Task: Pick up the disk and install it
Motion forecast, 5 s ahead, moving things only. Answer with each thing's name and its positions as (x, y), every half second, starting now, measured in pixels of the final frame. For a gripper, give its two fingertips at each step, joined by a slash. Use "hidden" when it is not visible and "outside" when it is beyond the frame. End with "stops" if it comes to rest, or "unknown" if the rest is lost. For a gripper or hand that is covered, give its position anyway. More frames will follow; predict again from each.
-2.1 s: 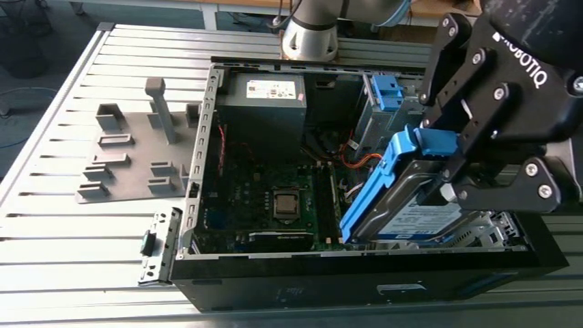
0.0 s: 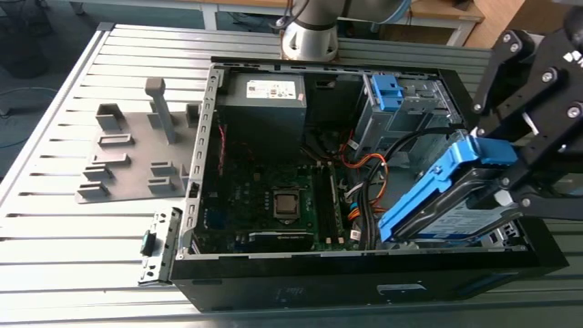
hard disk in blue caddy: (456, 196) (467, 196) (475, 195) (477, 189) (479, 184) (481, 179) (481, 176) stops
gripper: (467, 171)/(479, 202) (483, 172)/(496, 202) (484, 171)/(496, 200) (485, 165)/(497, 193) (490, 160)/(502, 187) (494, 156)/(506, 182) (492, 149)/(504, 174) stops

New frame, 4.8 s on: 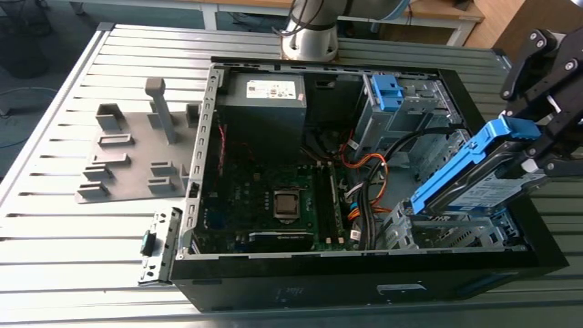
hard disk in blue caddy: (479, 172) (482, 174) (480, 174) (479, 175) (478, 175) (477, 176) (475, 177) (473, 178) (469, 181) (466, 183) (463, 186)
gripper: (493, 148)/(505, 172) (495, 149)/(507, 173) (494, 150)/(506, 174) (493, 151)/(505, 174) (493, 151)/(504, 175) (492, 152)/(503, 176) (491, 153)/(502, 177) (489, 155)/(500, 179) (485, 159)/(496, 182) (480, 163)/(491, 187) (476, 168)/(485, 191)

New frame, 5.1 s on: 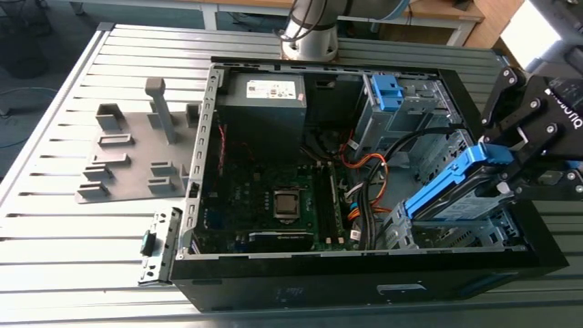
hard disk in blue caddy: (463, 187) (461, 188) (459, 190) (451, 199) (442, 211) (433, 222) stops
gripper: (475, 169)/(485, 192) (472, 172)/(481, 195) (470, 174)/(479, 196) (470, 174)/(480, 196) (469, 171)/(481, 199) (470, 173)/(480, 197) (472, 180)/(476, 190) (474, 185)/(475, 185) (474, 185)/(475, 185) (473, 187)/(474, 187) (475, 191)/(475, 192)

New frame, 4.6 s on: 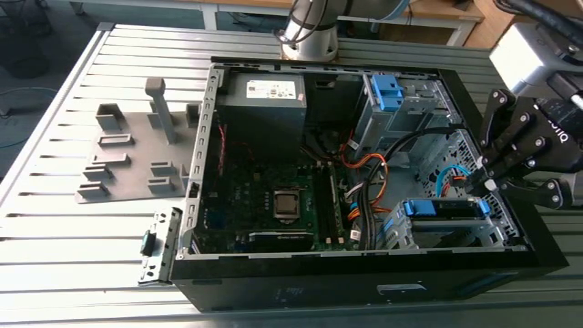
gripper: (474, 188)/(474, 188) (475, 192)/(475, 192) (478, 196)/(478, 196) (481, 198)/(481, 198) (483, 198)/(483, 198) (483, 198)/(483, 198) (483, 198)/(483, 199) (480, 191)/(487, 206) (478, 183)/(491, 213) (480, 185)/(492, 214) (482, 188)/(494, 217)

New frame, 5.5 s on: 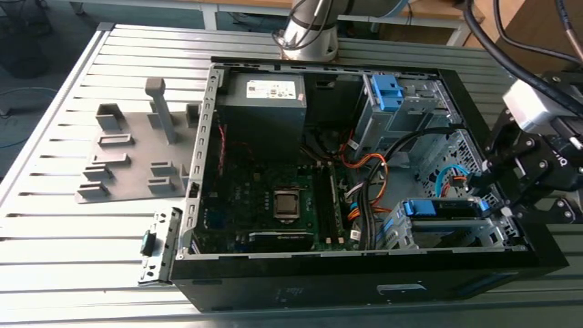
gripper: (479, 186)/(491, 213) (475, 179)/(487, 206) (476, 177)/(487, 203) (476, 176)/(487, 202) (476, 177)/(487, 202) (477, 182)/(484, 196) (479, 187)/(481, 191) (479, 187)/(481, 191) (472, 187)/(474, 191) (469, 190)/(471, 194) (470, 193)/(472, 198)

